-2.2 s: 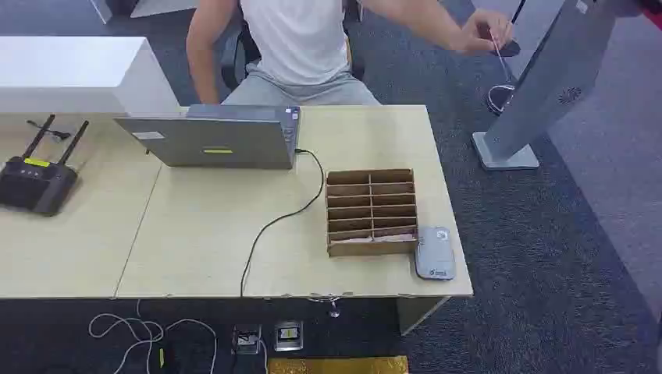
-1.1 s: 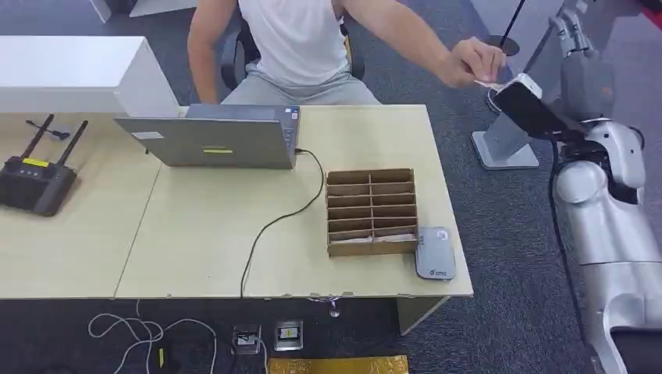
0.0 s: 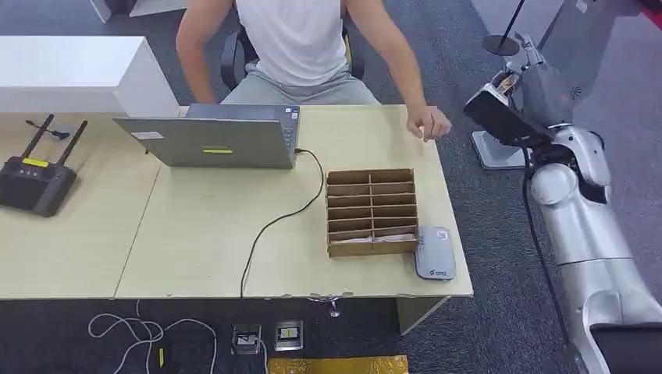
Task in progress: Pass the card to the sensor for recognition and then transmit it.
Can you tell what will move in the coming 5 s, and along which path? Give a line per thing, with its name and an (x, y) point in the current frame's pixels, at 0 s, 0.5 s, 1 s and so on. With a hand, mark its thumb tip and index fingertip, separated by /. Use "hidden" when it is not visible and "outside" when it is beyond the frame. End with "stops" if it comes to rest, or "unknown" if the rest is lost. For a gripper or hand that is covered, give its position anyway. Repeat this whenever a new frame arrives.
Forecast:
tan printed card: (507, 84) (493, 136) (478, 165) (462, 194) (453, 217) (453, 227) (454, 231) (458, 229) (478, 188) (503, 114) (484, 72)
right robot hand: (507, 87)/(511, 70) (492, 138)/(495, 124) (477, 168)/(480, 154) (461, 198)/(464, 184) (452, 220)/(455, 206) (451, 230)/(456, 216) (452, 235)/(457, 221) (456, 231)/(460, 217) (476, 191)/(480, 176) (502, 118)/(505, 101) (485, 76)/(487, 56)
human hand (person's own left) on the left: (419, 136)/(428, 139) (424, 165)/(442, 167) (424, 165)/(442, 167) (423, 165)/(442, 166) (423, 164)/(443, 165) (422, 164)/(442, 166) (421, 163)/(442, 166) (421, 163)/(442, 166) (420, 163)/(442, 166) (413, 132)/(434, 145) (419, 100)/(431, 118)

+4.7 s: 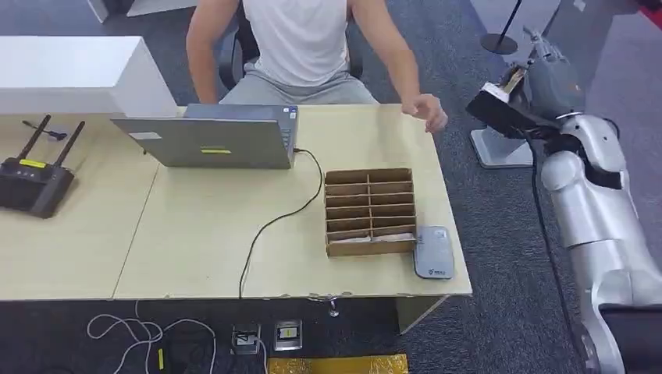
tan printed card: (512, 82) (465, 66) (452, 89) (436, 108) (417, 124) (403, 137) (401, 139) (400, 139) (407, 140) stops
right robot hand: (512, 86)/(514, 68) (467, 69)/(469, 49) (454, 93)/(456, 74) (445, 96)/(458, 68) (438, 85)/(470, 40) (428, 98)/(464, 44) (419, 163)/(439, 99) (416, 210)/(427, 139) (422, 240)/(443, 182) (408, 257)/(423, 211) (398, 255)/(413, 204)
human hand (person's own left) on the left: (409, 112)/(429, 130) (426, 93)/(431, 111) (437, 90)/(429, 119) (432, 98)/(425, 124) (417, 114)/(421, 127) (409, 128)/(418, 132) (407, 130)/(417, 133) (399, 130)/(415, 136) (400, 131)/(415, 141) stops

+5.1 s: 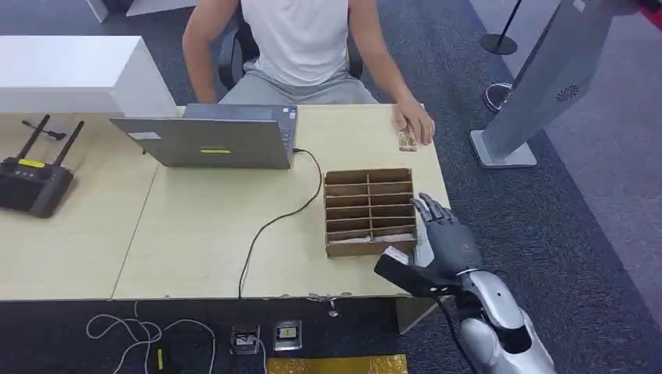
pale pink printed card: (394, 239) (394, 239) (394, 239) (395, 242) (396, 243) (410, 207) (433, 149) (456, 91) (448, 90) (433, 104) (418, 117)
right robot hand: (396, 253)/(412, 200) (391, 252)/(403, 203) (389, 251)/(399, 206) (391, 250)/(395, 225) (394, 248)/(396, 234) (410, 212)/(412, 197) (434, 155)/(437, 137) (458, 97)/(463, 77) (455, 91)/(465, 60) (447, 97)/(463, 55) (438, 103)/(460, 49)
human hand (person's own left) on the left: (401, 128)/(418, 142) (401, 128)/(418, 142) (401, 128)/(418, 142) (401, 128)/(419, 142) (406, 125)/(428, 139) (417, 115)/(433, 130) (430, 102)/(431, 119) (442, 88)/(429, 107) (437, 92)/(424, 110) (428, 99)/(418, 117) (419, 106)/(412, 125)

